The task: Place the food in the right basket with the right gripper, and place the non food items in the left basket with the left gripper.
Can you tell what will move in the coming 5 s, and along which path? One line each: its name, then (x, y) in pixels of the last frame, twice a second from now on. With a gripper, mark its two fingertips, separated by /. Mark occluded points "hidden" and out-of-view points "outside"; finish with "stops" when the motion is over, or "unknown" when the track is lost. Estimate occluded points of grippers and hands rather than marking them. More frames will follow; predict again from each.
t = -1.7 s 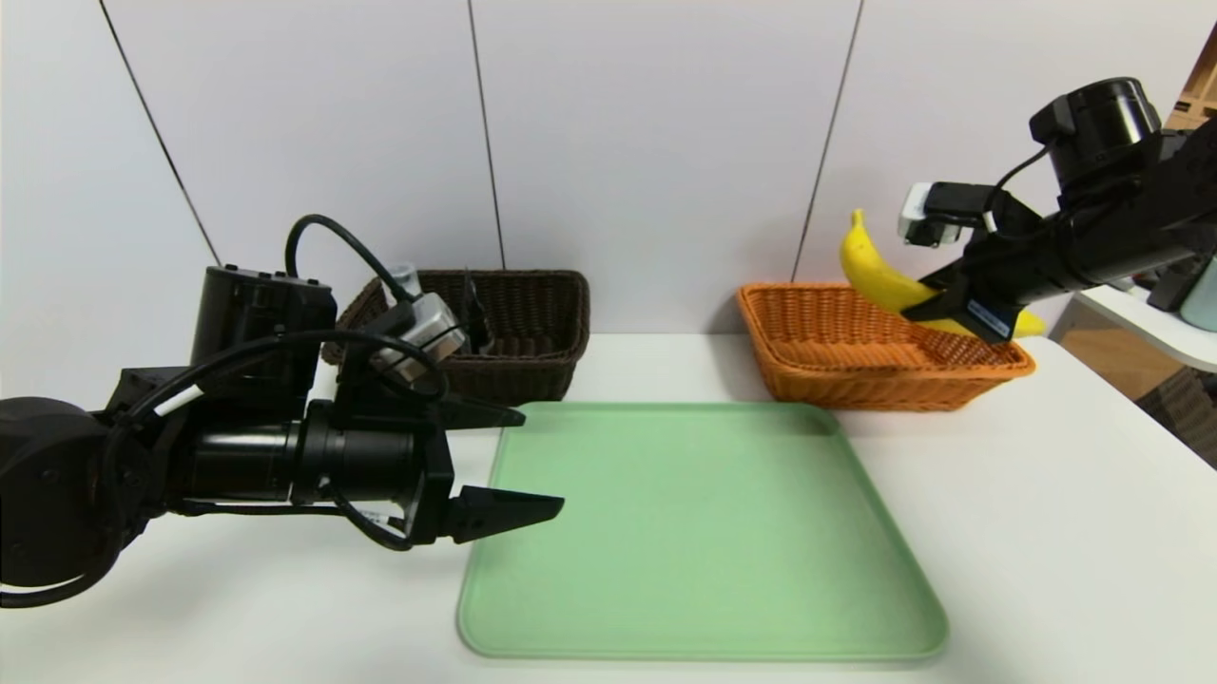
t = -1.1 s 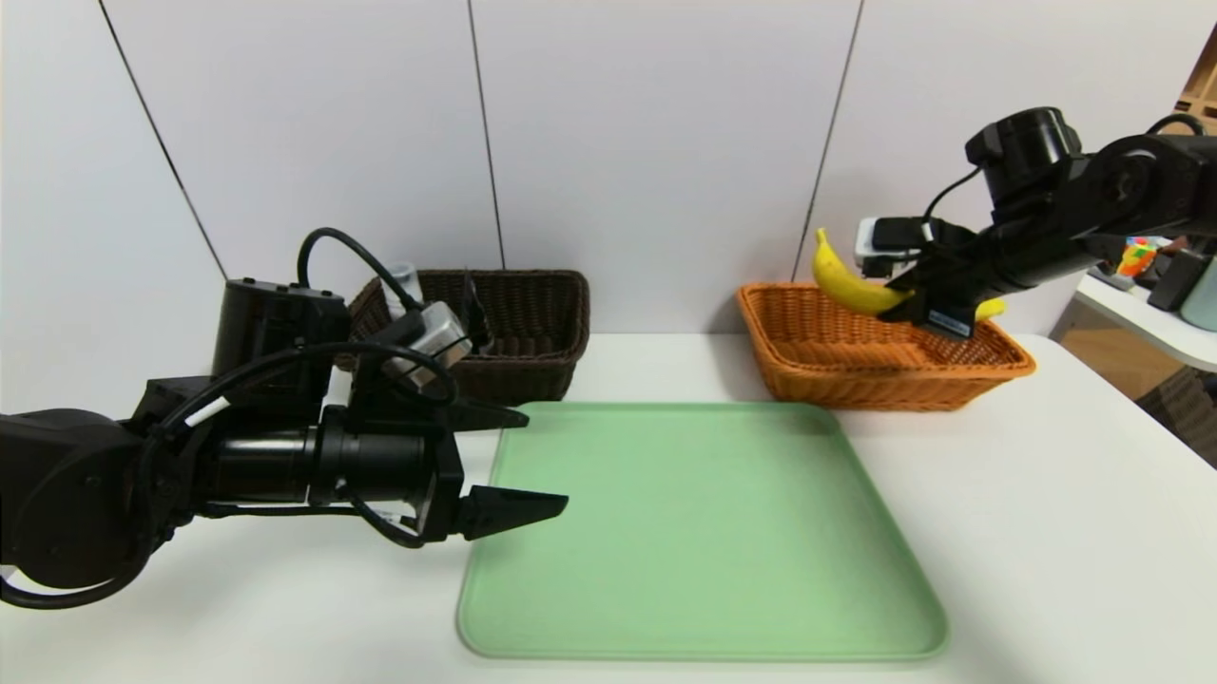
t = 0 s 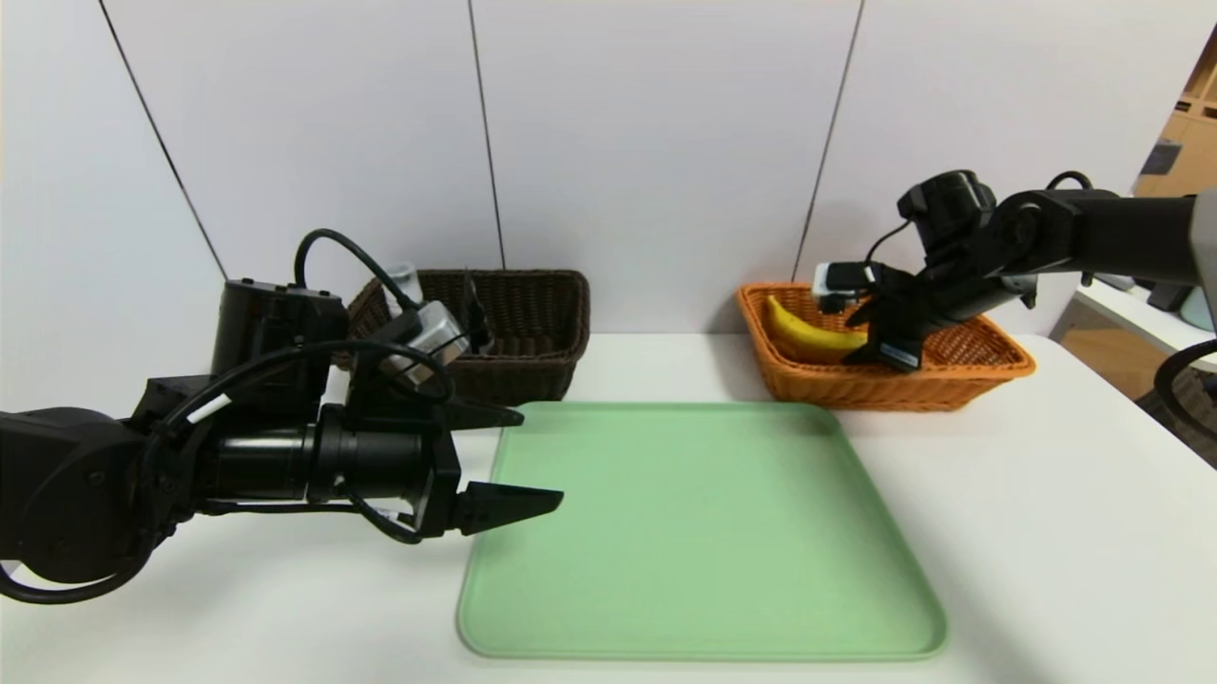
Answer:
left gripper: (523, 418)/(561, 494) (520, 412)/(561, 489) (515, 395)/(554, 466) (488, 381)/(531, 448) (453, 370)/(503, 435) (388, 378)/(450, 443) (260, 421)/(344, 495) (139, 494)/(242, 576) (90, 570)/(197, 664) (65, 599)/(173, 682) (42, 629)/(148, 682)
right gripper: (840, 361)/(844, 323) (839, 353)/(852, 296) (856, 309)/(889, 244) (904, 299)/(957, 244) (963, 305)/(1033, 266) (1002, 310)/(1084, 281) outside outside outside outside outside

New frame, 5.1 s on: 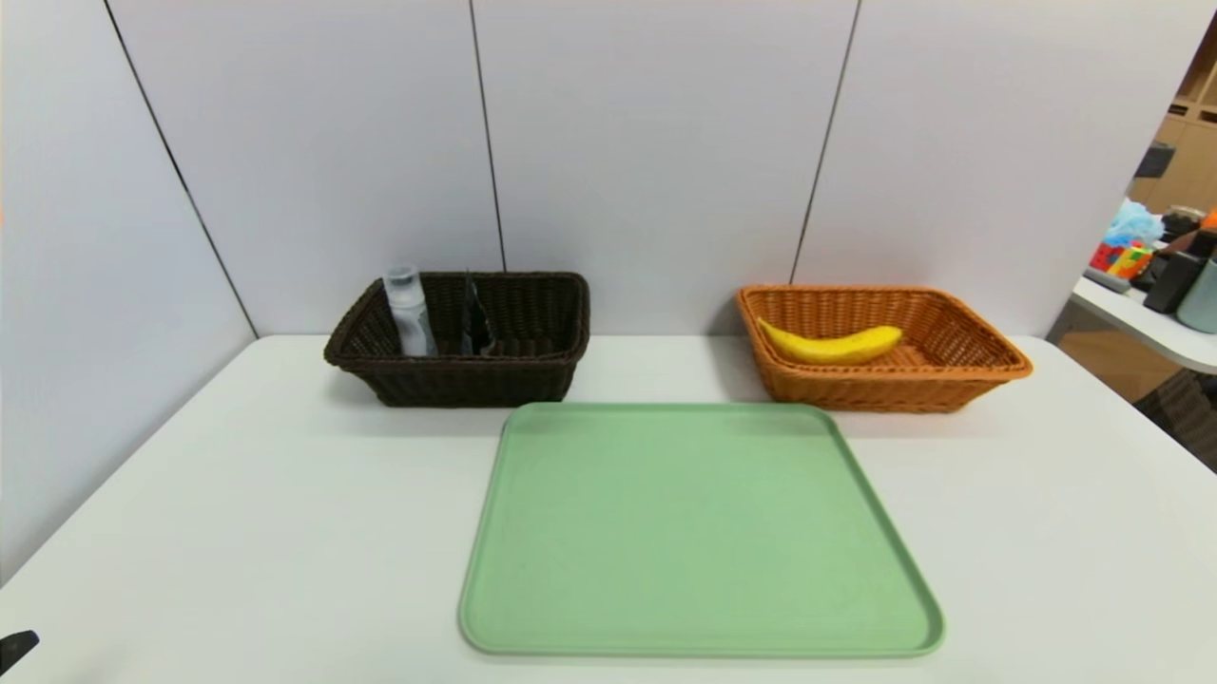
left gripper: (36, 637)/(141, 682) (113, 681)/(219, 682) (91, 669)/(200, 682) (88, 664)/(195, 682) outside outside outside outside outside outside outside

